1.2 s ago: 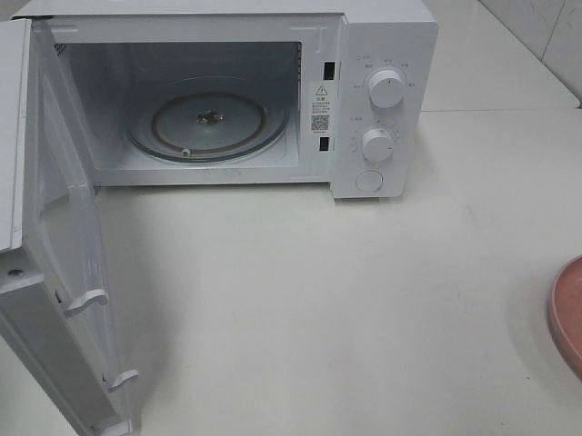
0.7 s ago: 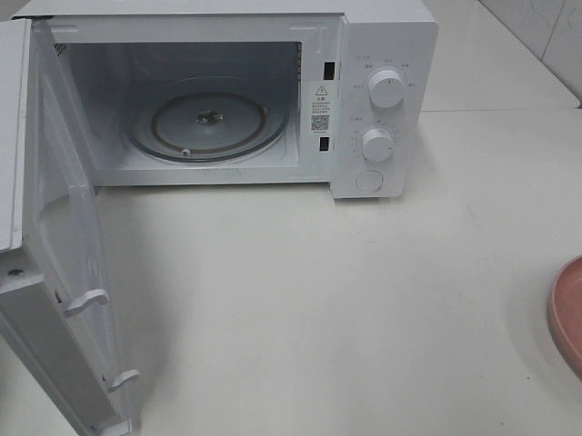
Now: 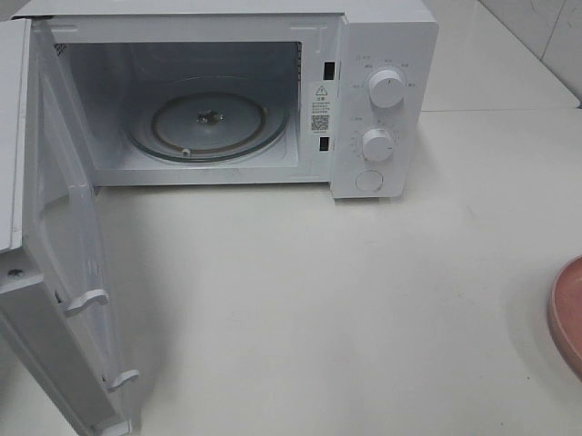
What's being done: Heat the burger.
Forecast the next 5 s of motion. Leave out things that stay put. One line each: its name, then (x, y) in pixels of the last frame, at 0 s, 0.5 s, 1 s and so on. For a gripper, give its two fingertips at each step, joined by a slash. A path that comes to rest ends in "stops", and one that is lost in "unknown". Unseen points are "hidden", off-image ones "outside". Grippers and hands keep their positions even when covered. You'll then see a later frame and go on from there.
white microwave door: (53, 227) (60, 224) (113, 209) (135, 183) (156, 156) (178, 130) (181, 116) (182, 112) stops
black robot gripper: outside outside (57, 173)/(36, 236) (112, 161)/(104, 211) (167, 149)/(171, 186) (222, 137)/(238, 161) (253, 106)/(276, 128) (279, 105)/(304, 130) (290, 108)/(317, 132) (303, 139)/(323, 165) (335, 206)/(334, 244)

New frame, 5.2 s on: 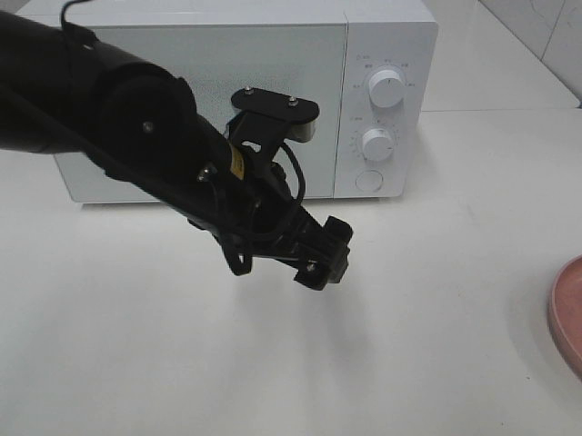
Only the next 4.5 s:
black robot gripper: (348, 233)/(338, 276) (255, 209)/(244, 277) (86, 182)/(76, 215) outside outside outside outside outside outside outside

